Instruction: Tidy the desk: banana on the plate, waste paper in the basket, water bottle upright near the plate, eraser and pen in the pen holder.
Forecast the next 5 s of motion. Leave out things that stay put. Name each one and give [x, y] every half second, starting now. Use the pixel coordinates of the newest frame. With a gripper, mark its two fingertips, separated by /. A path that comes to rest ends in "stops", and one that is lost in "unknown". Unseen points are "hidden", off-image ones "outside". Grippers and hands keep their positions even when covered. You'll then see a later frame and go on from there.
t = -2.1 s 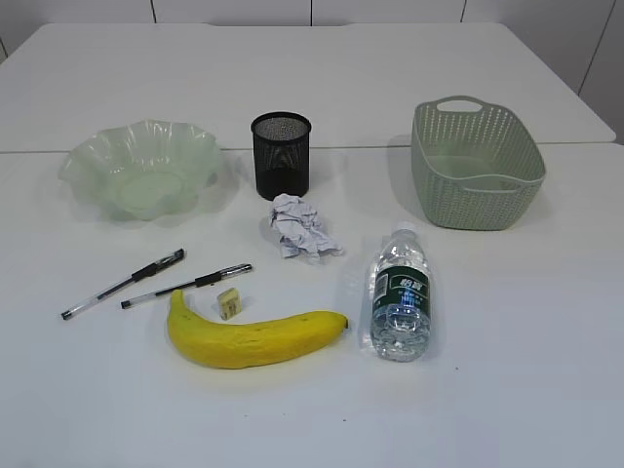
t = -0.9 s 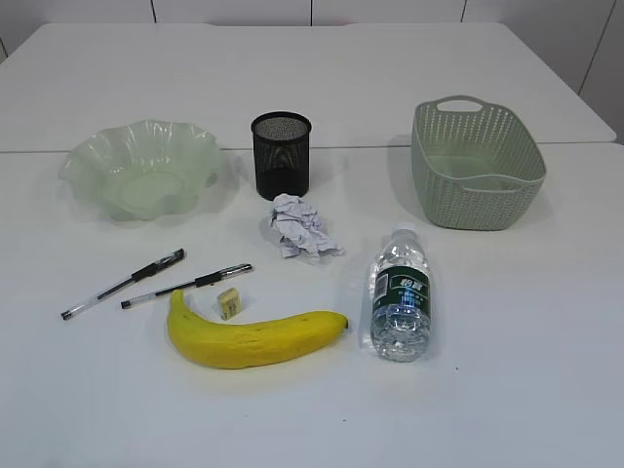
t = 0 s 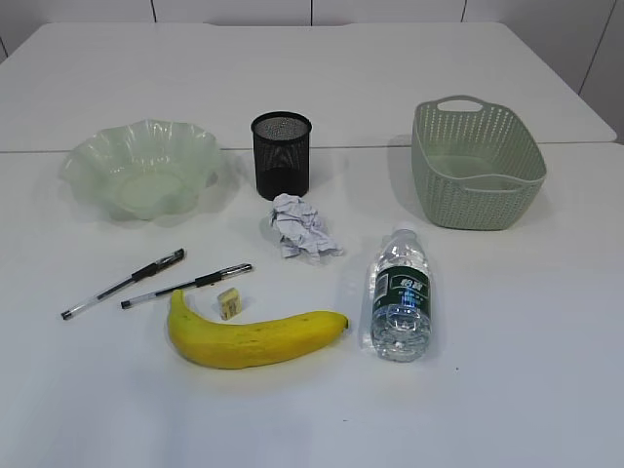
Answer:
robot's left gripper: outside outside outside/[87, 17] [241, 186]/[252, 229] [286, 270]/[291, 315] [300, 284]/[307, 325] [296, 305]/[302, 349] [293, 314]/[301, 361] [292, 324]/[300, 374] [292, 333]/[299, 375] [286, 349]/[289, 372]

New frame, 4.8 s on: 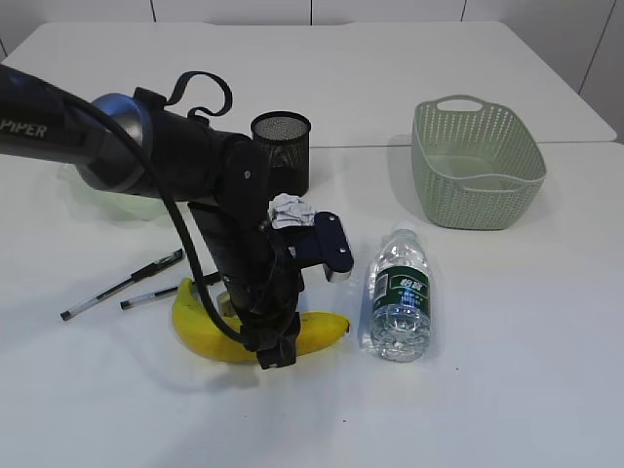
yellow banana: [254, 333] [236, 328] [198, 264] [125, 171] [75, 101] [93, 116] [110, 140] [119, 153] [149, 175] stops
pale green wavy plate: [141, 169] [141, 169] [141, 169] [141, 169] [141, 169] [141, 169] [143, 168] [150, 170] [147, 174] [157, 172] [157, 172]
robot's left gripper: [291, 345]/[295, 369] [277, 341]/[280, 365] [240, 277]/[246, 299] [180, 127]/[198, 132] [103, 60]/[123, 61] [131, 92]/[149, 92] [144, 118]/[161, 119] [150, 125]/[168, 125] [146, 111]/[171, 111] [143, 109]/[171, 109] [127, 73]/[156, 71]

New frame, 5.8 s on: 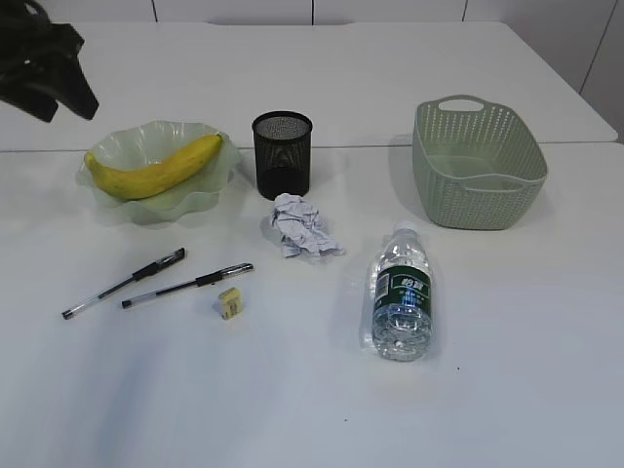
robot's left gripper: [64, 111]/[97, 109] outside outside outside outside outside outside outside outside outside outside
robot's right gripper: outside outside outside [608, 82]/outside [434, 88]/[480, 73] [285, 136]/[328, 119] [262, 179]/[310, 158] [273, 210]/[318, 188] [265, 220]/[309, 199] [267, 233]/[309, 213] [279, 226]/[300, 216]

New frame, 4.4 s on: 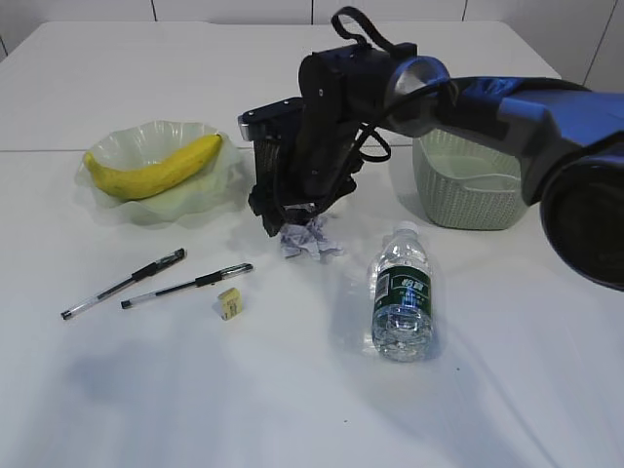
crumpled white paper: [302, 228] [301, 232] [300, 237] [307, 225] [348, 153] [444, 109] [478, 103] [465, 160] [468, 176] stops
robot's right gripper: [266, 231]/[309, 211] [277, 227]/[302, 215] [287, 231]/[300, 224] [286, 226]/[300, 220] [321, 154]/[335, 150] [443, 98]/[458, 98] [481, 89]/[496, 90] [464, 99]/[504, 102] [450, 100]/[487, 107] [449, 50]/[486, 59] [410, 155]/[451, 155]

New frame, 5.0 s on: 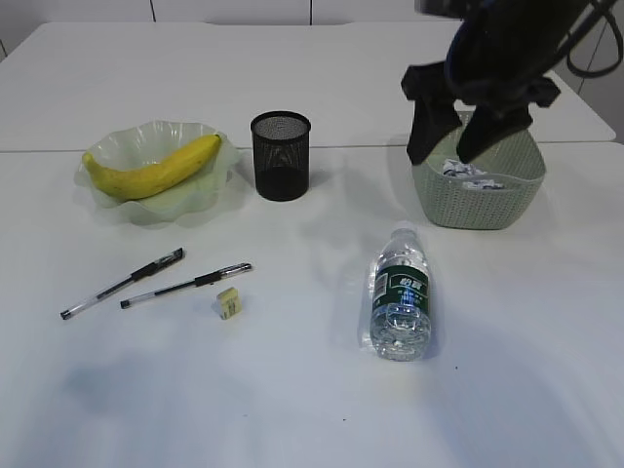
clear water bottle with green label: [401, 294] [401, 294] [401, 294] [401, 294] [401, 294] [401, 294] [401, 294] [400, 296] [399, 298] [398, 292] [397, 252]
robot's right gripper: [410, 155]/[451, 155] [414, 221]/[458, 221] [393, 192]/[435, 199] [387, 216]/[429, 222] [392, 242]/[433, 248] [385, 251]/[439, 259] [377, 240]/[430, 246] [376, 253]/[428, 259] [379, 263]/[417, 268] [376, 265]/[402, 270] [373, 219]/[398, 221]

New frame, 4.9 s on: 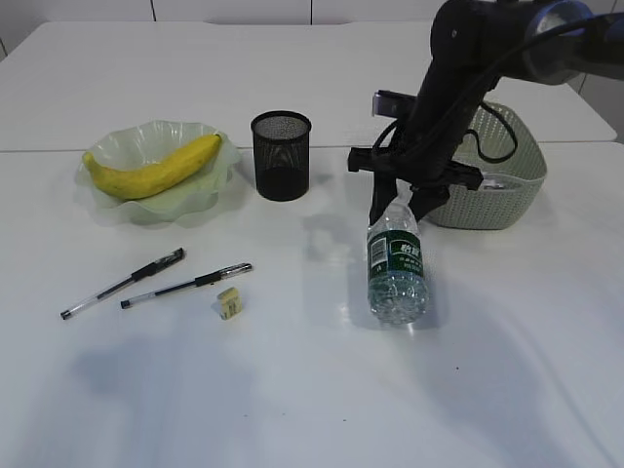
clear water bottle with green label: [397, 257] [401, 225] [387, 199] [487, 245] [452, 167] [437, 137] [436, 137] [436, 137] [431, 127] [426, 110] [412, 82]
robot's left gripper: outside outside outside outside outside outside outside outside outside/[36, 65] [237, 166]/[257, 188] [246, 102]/[273, 131]
robot's right gripper: [371, 225]/[396, 228] [367, 188]/[394, 186] [338, 151]/[368, 145] [435, 180]/[469, 172] [404, 98]/[437, 87] [393, 82]/[425, 71] [393, 82]/[425, 71] [392, 82]/[424, 71] [390, 71]/[422, 60] [387, 53]/[420, 43] [380, 15]/[415, 7]

